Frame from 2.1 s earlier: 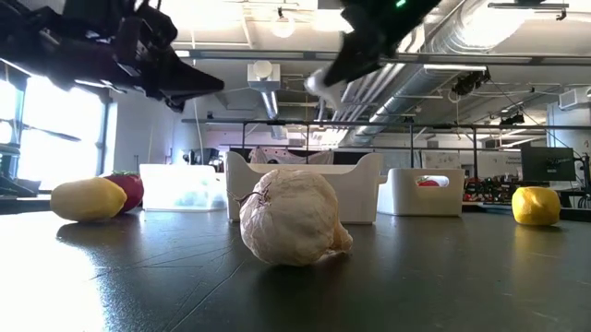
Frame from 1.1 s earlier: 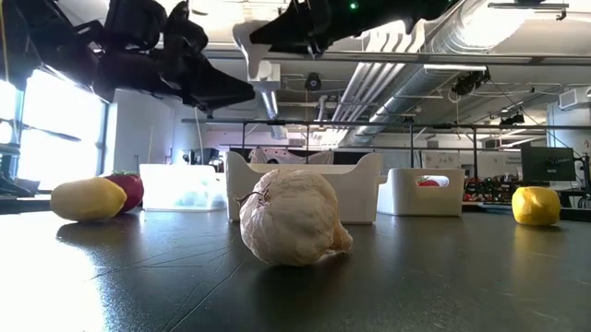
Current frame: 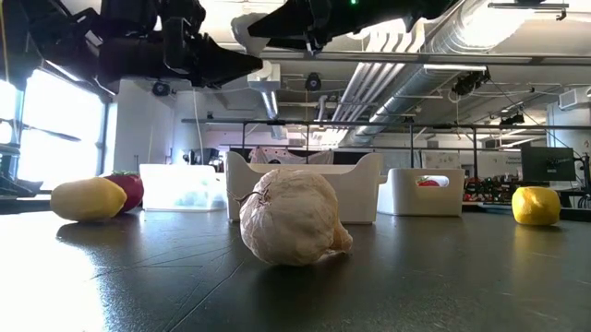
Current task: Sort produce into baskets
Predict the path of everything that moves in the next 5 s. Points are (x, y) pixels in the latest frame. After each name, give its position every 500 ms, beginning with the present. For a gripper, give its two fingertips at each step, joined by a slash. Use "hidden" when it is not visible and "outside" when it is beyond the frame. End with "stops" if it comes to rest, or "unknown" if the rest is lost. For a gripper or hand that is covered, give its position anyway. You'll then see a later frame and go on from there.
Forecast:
small white garlic bulb: (251, 35) (254, 51) (250, 71) (223, 113) (200, 150) hidden hidden hidden hidden hidden hidden
left gripper: (263, 62)/(262, 66) (262, 76)/(261, 80) (254, 95)/(252, 99) (221, 132)/(218, 135) (193, 165)/(188, 168) (186, 176)/(178, 177) (188, 178)/(178, 175) (223, 150)/(220, 154) (249, 141)/(247, 145) (245, 134)/(242, 138) (240, 132)/(238, 136)
right gripper: (247, 30)/(264, 44) (251, 33)/(266, 44) (271, 43)/(280, 48) (301, 75)/(301, 73) (312, 92)/(309, 88) (312, 100)/(310, 96) (312, 113)/(311, 109) (343, 107)/(341, 103) (355, 113)/(353, 109) (335, 138)/(332, 134) (317, 162)/(314, 159)

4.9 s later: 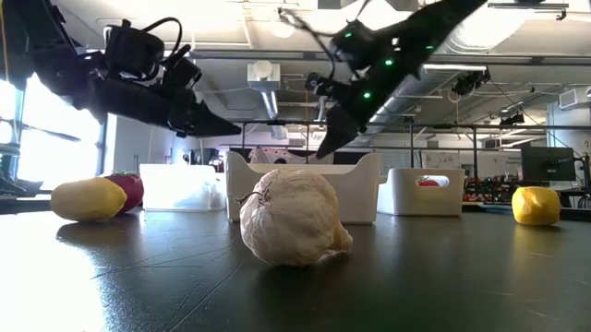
left gripper: (241, 129)/(239, 133) (237, 141)/(235, 144) (237, 142)/(235, 145) (237, 140)/(235, 144) (237, 139)/(235, 142) (237, 138)/(235, 141) (236, 143)/(234, 146) (235, 148)/(233, 151) (230, 146)/(227, 149) (223, 143)/(219, 146) (183, 149)/(177, 152)
right gripper: (319, 159)/(316, 155) (312, 175)/(307, 173) (313, 184)/(306, 182) (310, 173)/(305, 171) (314, 173)/(315, 171) (318, 174)/(326, 171) (335, 186)/(347, 181) (342, 171)/(350, 169) (334, 141)/(338, 139) (322, 110)/(323, 106) (328, 99)/(328, 95)

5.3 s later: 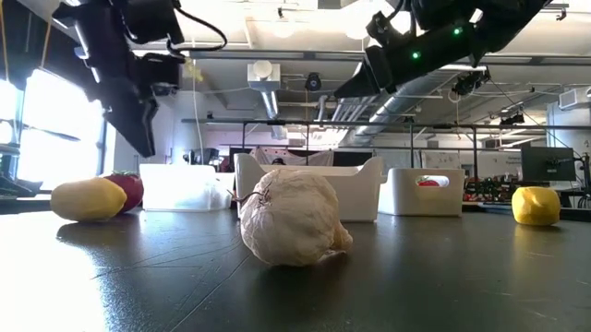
red tomato: (121, 192) (111, 192) (70, 191) (88, 192) (99, 192) (97, 192) (103, 192) (104, 192) (107, 190) (112, 183) (180, 152)
left gripper: (154, 154)/(147, 157) (135, 182)/(128, 182) (125, 169)/(119, 169) (109, 155)/(98, 156) (107, 152)/(96, 155) (109, 154)/(96, 156) (112, 160)/(97, 165) (110, 176)/(95, 181) (110, 184)/(95, 187) (111, 178)/(97, 179) (176, 136)/(159, 140)
right gripper: (334, 96)/(334, 92) (334, 98)/(334, 94) (334, 98)/(334, 94) (335, 100)/(335, 96) (335, 101)/(335, 97) (335, 101)/(335, 97) (335, 102)/(335, 98) (336, 103)/(336, 99) (337, 105)/(337, 100) (338, 106)/(338, 101) (340, 113)/(338, 109)

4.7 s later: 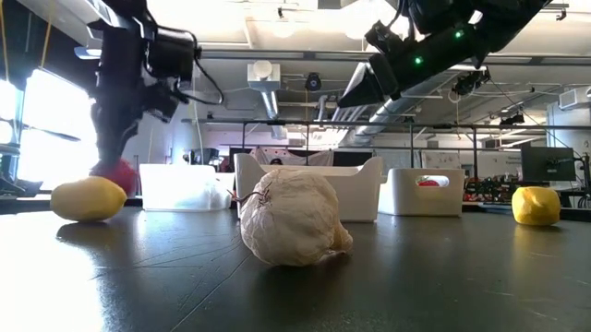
red tomato: (115, 180) (211, 133) (274, 102) (305, 91) (315, 74) (338, 142) (303, 174) (273, 185) stops
left gripper: (112, 175)/(98, 175) (206, 117)/(189, 127) (268, 86)/(253, 104) (299, 75)/(287, 95) (309, 56)/(299, 82) (308, 54)/(306, 71) (299, 78)/(299, 87) (281, 92)/(279, 97) (258, 83)/(256, 87) (251, 76)/(249, 81) (251, 78)/(249, 82)
right gripper: (338, 106)/(338, 101) (333, 109)/(332, 104) (319, 94)/(322, 91) (313, 77)/(321, 78) (315, 71)/(324, 70) (319, 74)/(325, 73) (324, 92)/(326, 89) (319, 117)/(315, 112) (295, 143)/(289, 136) (277, 166)/(270, 159) (273, 183)/(264, 173)

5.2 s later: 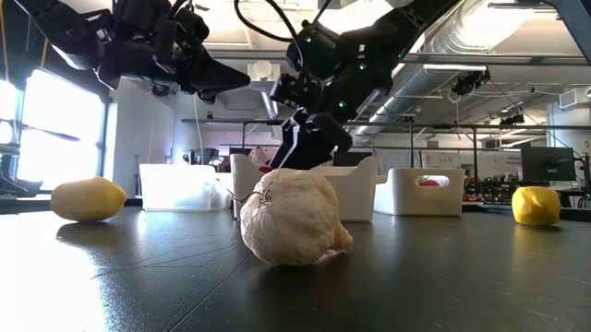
red tomato: (267, 186) (257, 189) stops
white basket with raised ends: (304, 189) (289, 189) stops
right gripper: (273, 186)/(264, 175) (276, 188)/(269, 179) (272, 179)/(266, 165) (269, 171)/(264, 152) (269, 172)/(264, 159) (267, 172)/(263, 162) (264, 171)/(261, 160) (261, 169)/(259, 158) (260, 170)/(258, 161) (261, 172)/(259, 165) (264, 172)/(261, 167)

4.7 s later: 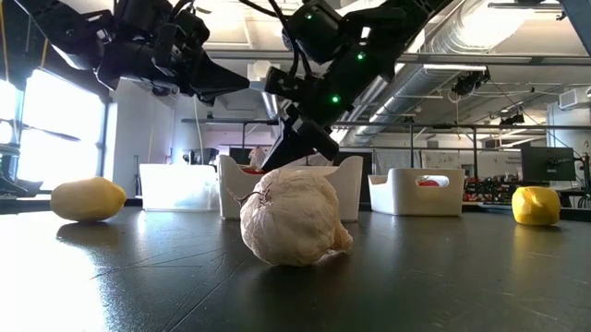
red tomato: (254, 188) (254, 188) (253, 188) (251, 187) (250, 188) (248, 188) (255, 172) (278, 129) (363, 143) (382, 162) (401, 181)
left gripper: (249, 82)/(248, 87) (249, 82)/(248, 87) (239, 112)/(237, 116) (223, 141)/(220, 145) (221, 155)/(217, 159) (219, 170)/(215, 173) (223, 168)/(219, 172) stops
right gripper: (262, 172)/(260, 167) (266, 172)/(262, 167) (258, 168)/(254, 163) (251, 182)/(246, 175) (246, 183)/(249, 177) (241, 184)/(252, 179) (248, 169)/(259, 164) (273, 117)/(284, 117) (356, 133)/(368, 130) (370, 154)/(383, 150) (383, 174)/(398, 171)

